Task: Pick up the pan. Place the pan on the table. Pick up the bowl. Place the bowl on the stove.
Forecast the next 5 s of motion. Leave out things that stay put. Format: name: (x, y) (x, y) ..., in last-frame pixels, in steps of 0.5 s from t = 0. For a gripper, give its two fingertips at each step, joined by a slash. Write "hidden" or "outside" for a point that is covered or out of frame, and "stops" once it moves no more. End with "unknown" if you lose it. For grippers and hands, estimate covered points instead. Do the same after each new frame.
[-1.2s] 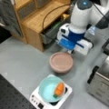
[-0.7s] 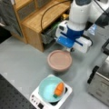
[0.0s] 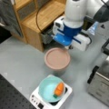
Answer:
pink pan with white handle: (59, 55) (60, 53) (58, 51) (53, 48) (48, 46) (38, 46) (31, 46) (27, 52) (25, 56) (25, 59) (25, 62)
gripper: (67, 45)/(70, 47) (68, 43)/(71, 44) (67, 40)/(70, 42) (64, 36)/(67, 38) (57, 34)/(60, 36) (48, 34)/(51, 36) (40, 34)/(43, 35) (34, 39)/(37, 41) (34, 44)/(36, 45) (33, 46)/(36, 48) (32, 51)/(35, 53)

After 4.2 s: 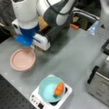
pink pan with white handle: (25, 57) (25, 60) (25, 64) (25, 68) (25, 68) (26, 68) stops
gripper: (33, 45)/(36, 46) (33, 49)/(35, 51) (32, 53)/(35, 55) (33, 57)/(35, 58) (33, 57)/(35, 58) (31, 56)/(37, 59) (29, 54)/(39, 61) (28, 52)/(39, 59) (31, 46)/(42, 52) (37, 40)/(49, 46) (45, 38)/(58, 46)

